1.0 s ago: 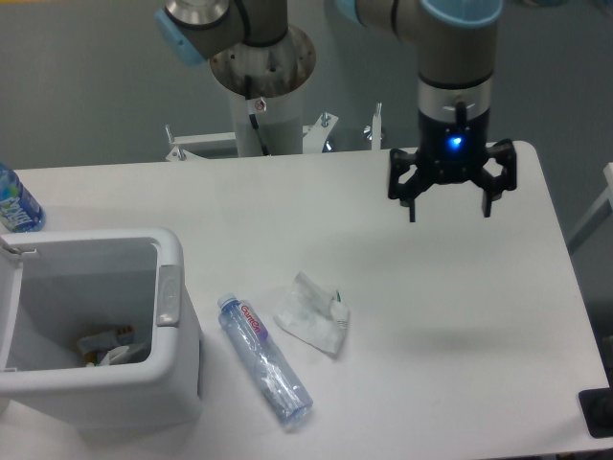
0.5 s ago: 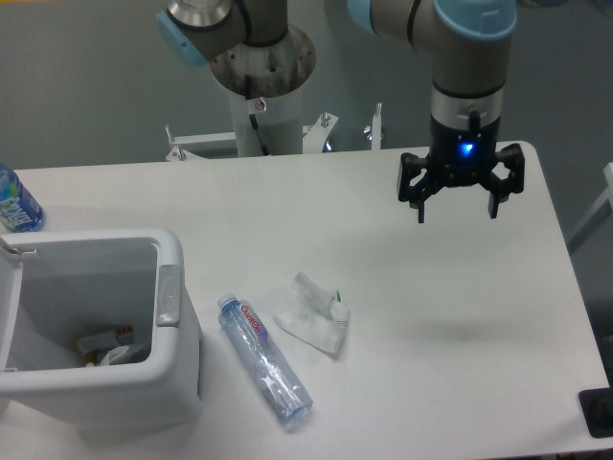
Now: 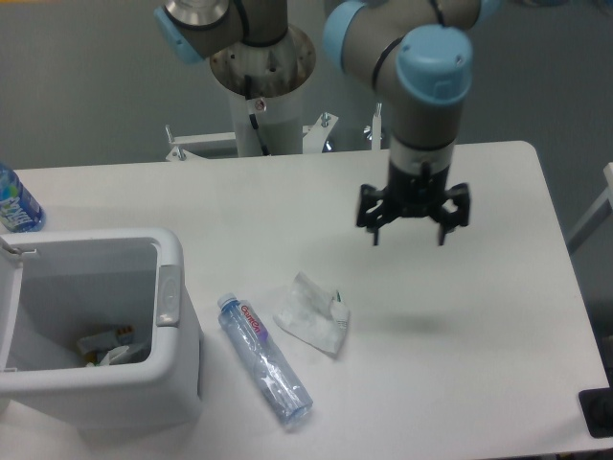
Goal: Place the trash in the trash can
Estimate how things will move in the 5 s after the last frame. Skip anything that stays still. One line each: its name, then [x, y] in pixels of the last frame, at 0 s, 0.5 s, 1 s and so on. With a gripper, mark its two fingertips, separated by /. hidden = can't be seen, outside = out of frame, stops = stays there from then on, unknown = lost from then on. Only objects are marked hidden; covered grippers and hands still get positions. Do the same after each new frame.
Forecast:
crumpled white plastic wrapper: [313, 315] [313, 315] [313, 315] [314, 317] [338, 320] [396, 329] [266, 322] [141, 320] [127, 336] [134, 336] [134, 336]
gripper: [439, 240]/[380, 240] [367, 279]/[314, 277] [345, 290]/[296, 289] [339, 292]/[318, 293] [358, 297]/[354, 298] [421, 299]/[415, 301] [322, 292]/[313, 293] [158, 292]/[143, 291] [169, 283]/[86, 272] [272, 290]/[193, 290] [364, 351]/[303, 364]

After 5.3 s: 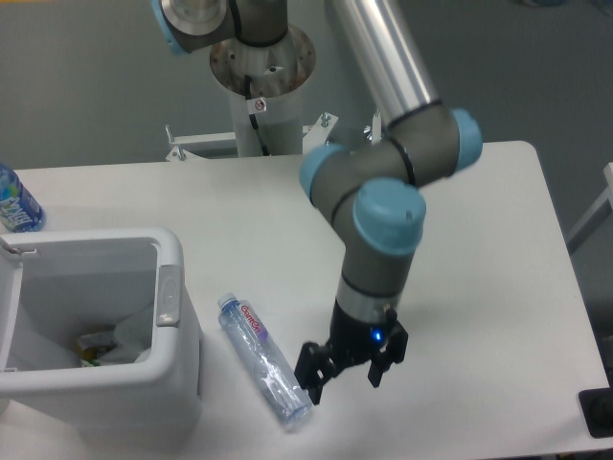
clear plastic water bottle: [265, 361] [265, 361] [265, 360] [266, 357] [267, 352] [268, 347] [287, 349] [324, 348] [315, 336] [188, 325] [118, 335]
gripper: [373, 383]/[318, 398] [360, 398]/[308, 415] [333, 402]/[280, 417] [332, 400]/[281, 416] [322, 403]/[287, 414] [317, 400]/[288, 409] [322, 401]/[294, 409] [397, 412]/[362, 423] [425, 366]/[379, 380] [223, 361]/[166, 366] [148, 351]/[49, 349]

